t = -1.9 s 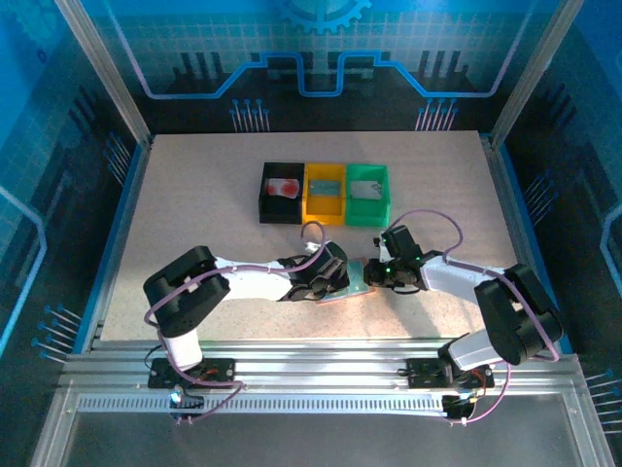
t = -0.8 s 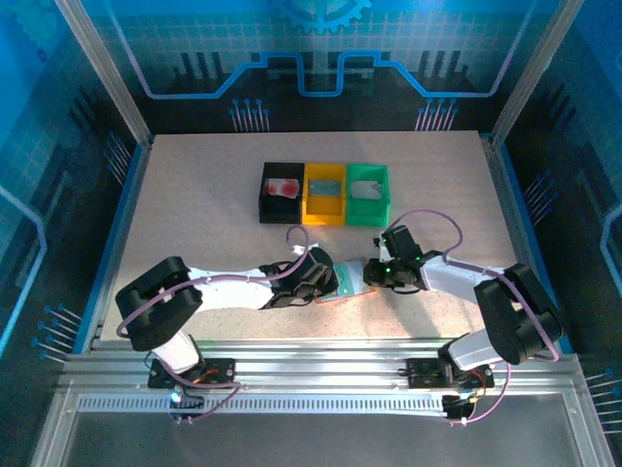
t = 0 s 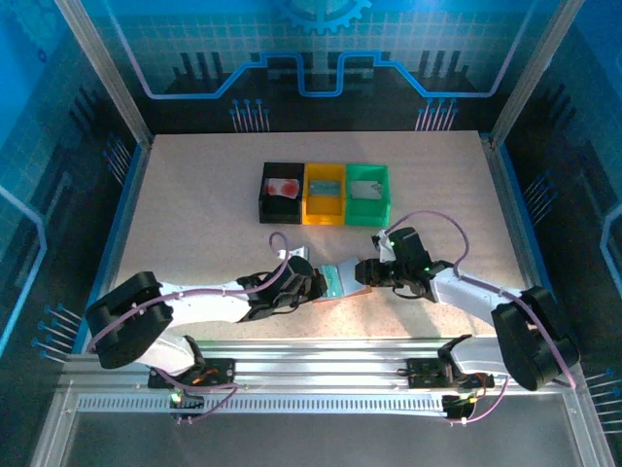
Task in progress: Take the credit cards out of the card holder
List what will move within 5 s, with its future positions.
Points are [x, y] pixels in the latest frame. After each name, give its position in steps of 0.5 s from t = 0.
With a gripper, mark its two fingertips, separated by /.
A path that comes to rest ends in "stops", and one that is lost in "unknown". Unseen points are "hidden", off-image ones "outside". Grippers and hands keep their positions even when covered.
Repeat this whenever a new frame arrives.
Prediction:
teal credit card: [330, 280] [330, 277] [332, 276] [333, 275] [333, 275] [332, 275] [330, 277] [334, 273] [345, 257] [356, 248] [353, 250]
robot's left gripper: [324, 282]/[324, 282] [322, 278]/[322, 278] [325, 276]/[325, 276] [327, 275]/[327, 275] [326, 275]/[326, 275] [323, 276]/[323, 276] [322, 277]/[322, 277] [313, 278]/[316, 277] [324, 292]/[333, 291] [344, 277]/[355, 277] [351, 271]/[359, 269]
robot's right gripper: [356, 273]/[363, 273] [352, 269]/[363, 269] [341, 273]/[349, 272] [334, 277]/[341, 275] [333, 277]/[340, 275] [338, 275]/[342, 274] [336, 273]/[337, 273] [340, 272]/[340, 272] [357, 250]/[357, 250] [367, 246]/[367, 246] [365, 247]/[365, 247]

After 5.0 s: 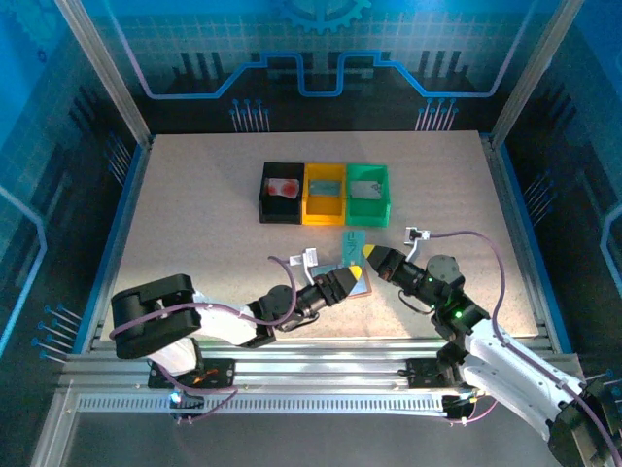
teal credit card: [353, 250] [351, 254] [350, 260] [357, 262] [359, 258] [356, 257] [356, 257] [349, 254] [334, 233] [327, 204] [328, 178]
robot's left gripper: [351, 271]/[359, 269] [351, 266]/[356, 265] [351, 265]/[354, 263] [353, 262]/[355, 262] [355, 261]/[357, 260] [355, 262]/[357, 261] [356, 262]/[357, 262] [356, 262]/[356, 262] [329, 237]/[329, 237] [329, 210]/[329, 210] [328, 175]/[328, 175]
robot's right gripper: [365, 247]/[365, 247] [361, 253]/[361, 253] [364, 259]/[364, 259] [368, 265]/[368, 265] [372, 263]/[372, 263] [370, 259]/[370, 259] [369, 260]/[369, 260] [370, 260]/[372, 260] [387, 255]/[409, 257] [387, 265]/[418, 263] [380, 273]/[409, 266]

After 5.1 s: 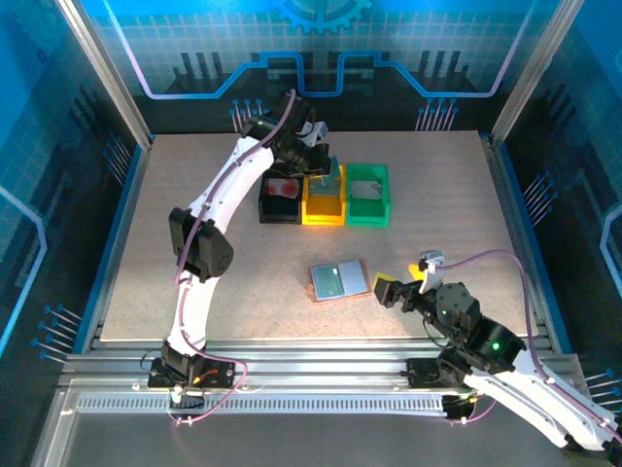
teal credit card: [328, 173] [328, 179] [328, 185] [327, 189] stops
robot's left gripper: [327, 173]/[327, 173] [320, 178]/[320, 178] [330, 185]/[330, 185] [324, 190]/[327, 190] [325, 188]/[330, 187] [321, 180]/[328, 179] [318, 173]/[327, 171] [318, 141]/[330, 137] [322, 179]/[349, 183] [291, 267]/[323, 267] [294, 278]/[326, 273]
robot's right gripper: [378, 274]/[408, 267] [370, 279]/[399, 269] [366, 280]/[393, 269] [364, 280]/[392, 269] [362, 283]/[389, 271] [362, 283]/[389, 271] [362, 283]/[388, 271] [361, 282]/[387, 271] [364, 274]/[392, 267] [359, 269]/[383, 267] [349, 268]/[363, 269]

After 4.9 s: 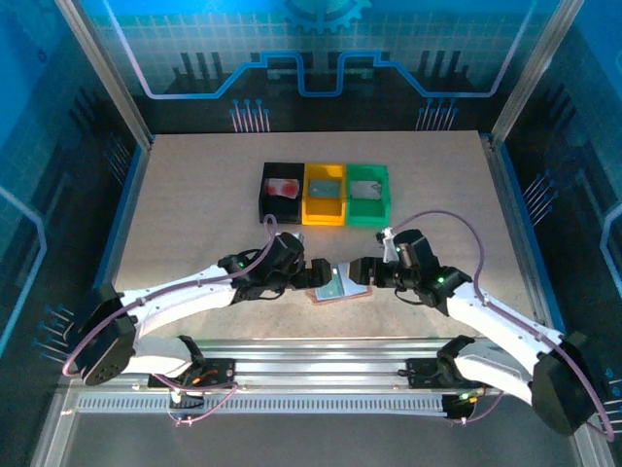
teal credit card: [328, 282] [328, 282] [328, 282] [328, 281] [326, 280] [327, 280] [336, 275] [345, 271] [345, 263] [329, 268] [321, 266]
robot's left gripper: [295, 277]/[326, 273] [291, 289]/[322, 281] [288, 296]/[320, 288] [286, 298]/[319, 290] [285, 300]/[318, 292] [285, 300]/[318, 292] [285, 300]/[318, 292] [285, 299]/[317, 292] [286, 298]/[318, 290] [297, 268]/[318, 262] [309, 280]/[321, 275]
robot's right gripper: [350, 269]/[367, 269] [338, 274]/[350, 275] [334, 276]/[343, 277] [332, 279]/[340, 280] [330, 278]/[335, 279] [332, 278]/[333, 278] [340, 272]/[340, 272] [351, 271]/[351, 271] [355, 262]/[355, 262] [336, 268]/[336, 268] [327, 268]/[327, 268]

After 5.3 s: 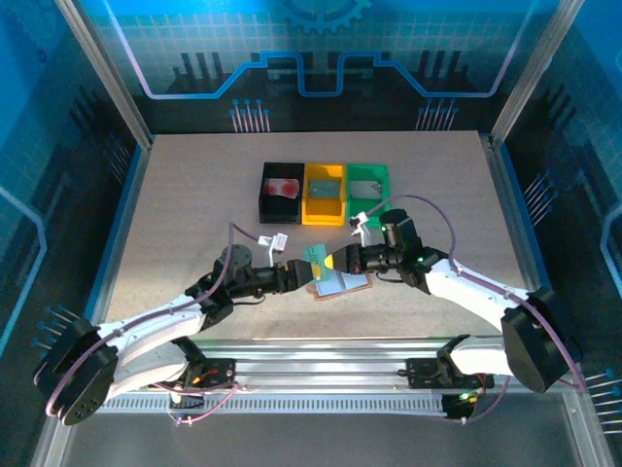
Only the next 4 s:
teal credit card: [317, 263] [326, 217] hidden hidden hidden hidden [326, 189] stops
robot's left gripper: [310, 274]/[320, 271] [288, 262]/[303, 261] [271, 263]/[290, 263] [266, 266]/[287, 267] [266, 267]/[287, 268] [267, 268]/[288, 269] [262, 267]/[289, 266] [231, 239]/[264, 237] [191, 235]/[225, 226]
robot's right gripper: [327, 262]/[327, 262] [333, 217]/[333, 217] [324, 182]/[324, 182] [327, 182]/[327, 182] [330, 187]/[330, 187] [325, 183]/[326, 188] [312, 157]/[328, 183] [328, 165]/[363, 166] [428, 213]/[465, 220]

